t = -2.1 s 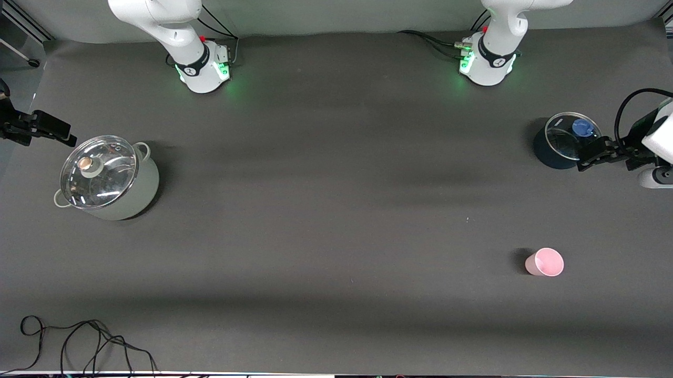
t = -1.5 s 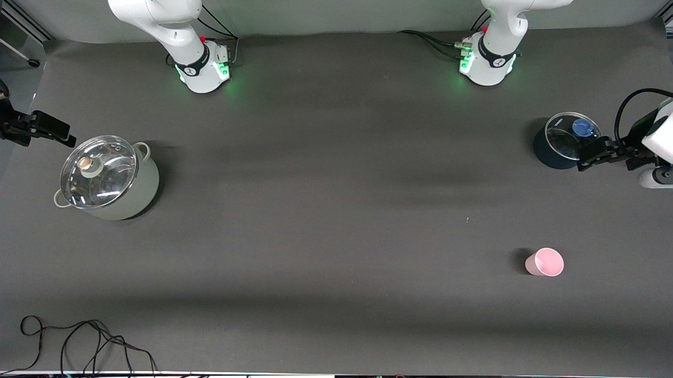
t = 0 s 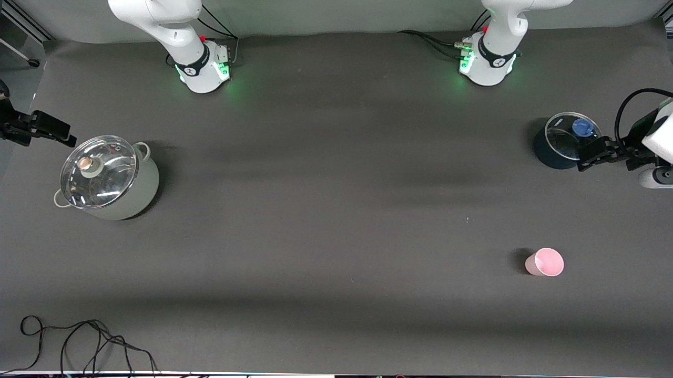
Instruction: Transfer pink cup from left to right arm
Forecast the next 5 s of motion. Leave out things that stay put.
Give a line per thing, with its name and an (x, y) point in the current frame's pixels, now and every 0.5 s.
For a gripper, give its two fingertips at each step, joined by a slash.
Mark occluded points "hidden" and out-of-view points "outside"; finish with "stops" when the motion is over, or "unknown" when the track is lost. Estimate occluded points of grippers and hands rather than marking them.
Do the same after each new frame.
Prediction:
robot's left gripper: (581, 167)/(626, 167) (585, 170)/(632, 171) (635, 177)/outside (650, 194)/outside (609, 218)/(628, 249) (587, 233)/(607, 262) (570, 238)/(590, 265) (557, 238)/(576, 264) (543, 243)/(560, 269) (533, 250)/(551, 276) (530, 252)/(549, 278)

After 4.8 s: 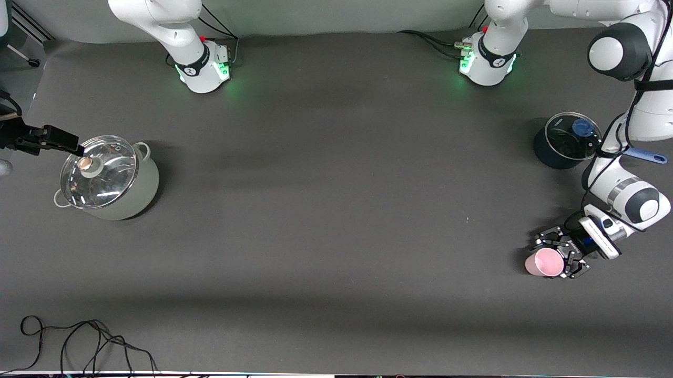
pink cup: (545, 262) (545, 263) (545, 264) (543, 269) (530, 273) (499, 262) (436, 223) (377, 186) (358, 165) (341, 149) (346, 153)
robot's left gripper: (531, 252)/(550, 277) (529, 254)/(547, 279) (529, 259)/(542, 276) (529, 266)/(543, 283) (523, 275)/(538, 294) (486, 260)/(502, 280) (410, 216)/(426, 236) (361, 178)/(379, 199) (336, 155)/(355, 177) (328, 147)/(348, 170) (330, 149)/(350, 171)
robot's right gripper: (41, 151)/(81, 152) (40, 151)/(81, 152) (40, 151)/(81, 152) (40, 151)/(81, 152) (40, 151)/(81, 152) (42, 154)/(82, 155) (40, 154)/(78, 156) (92, 135)/(113, 155) (171, 106)/(184, 138) (241, 88)/(250, 123) (283, 71)/(293, 103)

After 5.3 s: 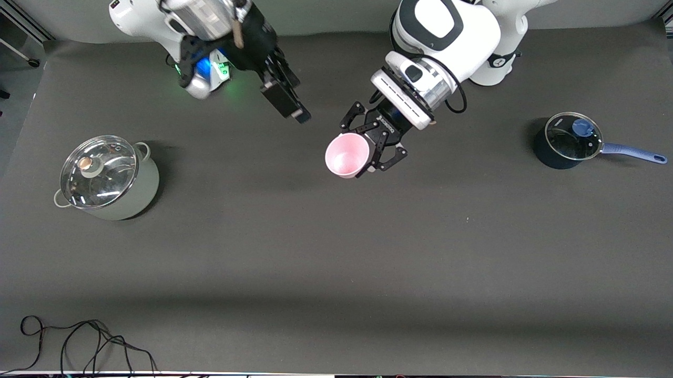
pink cup: (348, 155) (349, 157) (347, 156) (346, 154) (346, 156) (347, 156) (338, 166) (310, 181) (255, 197) (179, 202) (152, 209)
robot's left gripper: (334, 154)/(354, 175) (336, 156)/(357, 178) (335, 155)/(356, 177) (334, 154)/(354, 175) (335, 155)/(355, 176) (335, 155)/(356, 177) (335, 150)/(363, 179) (339, 157)/(370, 186) (378, 200)/(408, 222) (416, 216)/(439, 239) (441, 212)/(460, 238)
robot's right gripper: (296, 86)/(306, 118) (321, 110)/(335, 141) (325, 120)/(338, 151) (330, 135)/(341, 161) (336, 147)/(339, 153) (336, 147)/(339, 152) (331, 155)/(332, 157) (311, 171)/(311, 173) (248, 190)/(249, 191) (159, 197)/(160, 197) (134, 208)/(135, 209)

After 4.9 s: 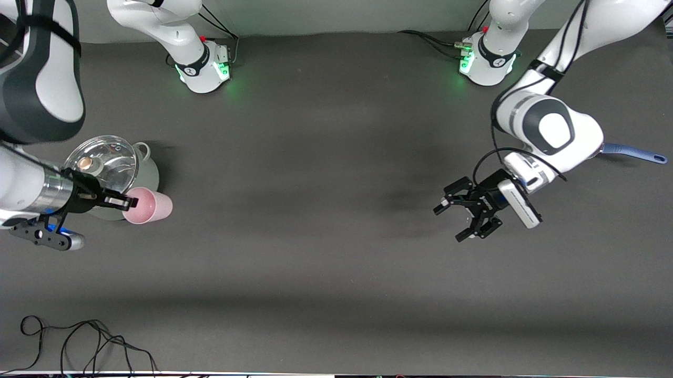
pink cup: (147, 206) (163, 216) (178, 226) (185, 225) (191, 225) stops
robot's left gripper: (436, 215)/(456, 240) (460, 199)/(475, 223) (486, 181)/(510, 198) (518, 171)/(551, 179) (556, 162)/(595, 164) (568, 160)/(610, 160) (573, 160)/(616, 158) (570, 157)/(614, 155) (566, 154)/(610, 152) stops
robot's right gripper: (134, 202)/(135, 202) (148, 218)/(149, 219) (167, 223)/(168, 223) (181, 224)/(183, 224) (175, 223)/(190, 227) (151, 213)/(178, 220) (107, 181)/(137, 189) (70, 146)/(104, 155) (67, 141)/(102, 151) (68, 142)/(103, 152) (54, 145)/(90, 152)

